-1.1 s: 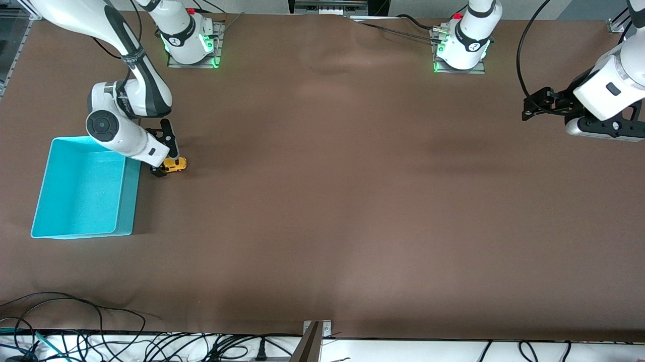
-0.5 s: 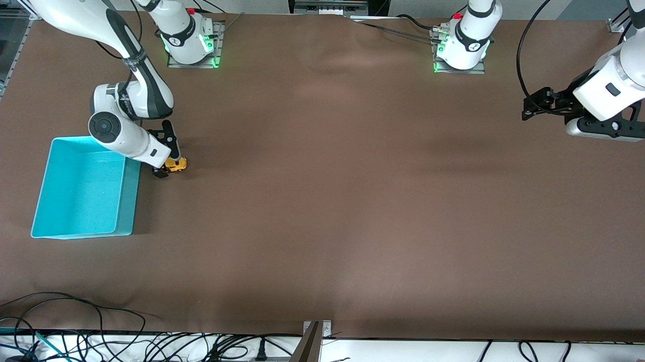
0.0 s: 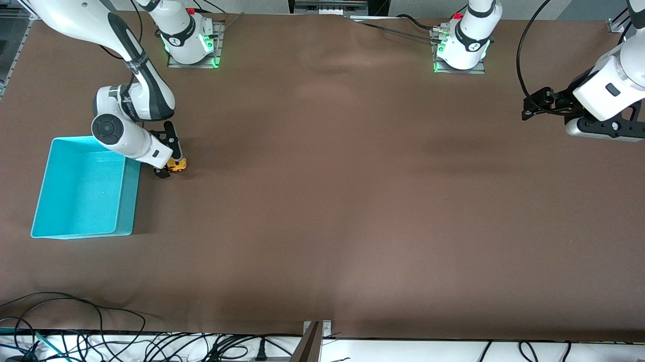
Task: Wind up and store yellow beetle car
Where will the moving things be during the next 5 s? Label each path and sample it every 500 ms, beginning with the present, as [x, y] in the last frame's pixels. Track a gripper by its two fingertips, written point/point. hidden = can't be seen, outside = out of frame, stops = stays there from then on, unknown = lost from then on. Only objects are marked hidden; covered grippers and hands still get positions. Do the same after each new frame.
yellow beetle toy car: [173, 165] [172, 163] [168, 163] [160, 169] [151, 177] [125, 173] [94, 169] [91, 172] [95, 172] [99, 172] [103, 173]
robot's right gripper: [170, 171]/[164, 148] [171, 167]/[167, 153] [170, 167]/[167, 156] [157, 174]/[154, 162] [149, 184]/[148, 170] [121, 180]/[121, 166] [92, 177]/[91, 163] [91, 181]/[89, 168] [95, 178]/[94, 165] [99, 181]/[97, 169] [97, 186]/[94, 162]

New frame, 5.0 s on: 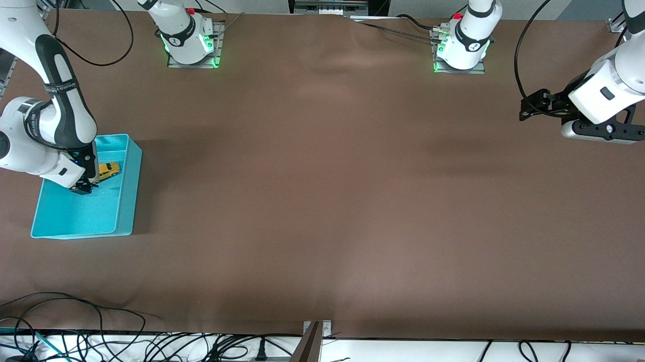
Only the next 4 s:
robot's right gripper: [97, 187]/[94, 162] [75, 188]/[75, 161] [59, 178]/[77, 150] [72, 171]/[103, 153] [91, 151]/[127, 145] [84, 127]/[122, 129] [64, 120]/[104, 123] [39, 118]/[76, 122] [35, 114]/[74, 118]

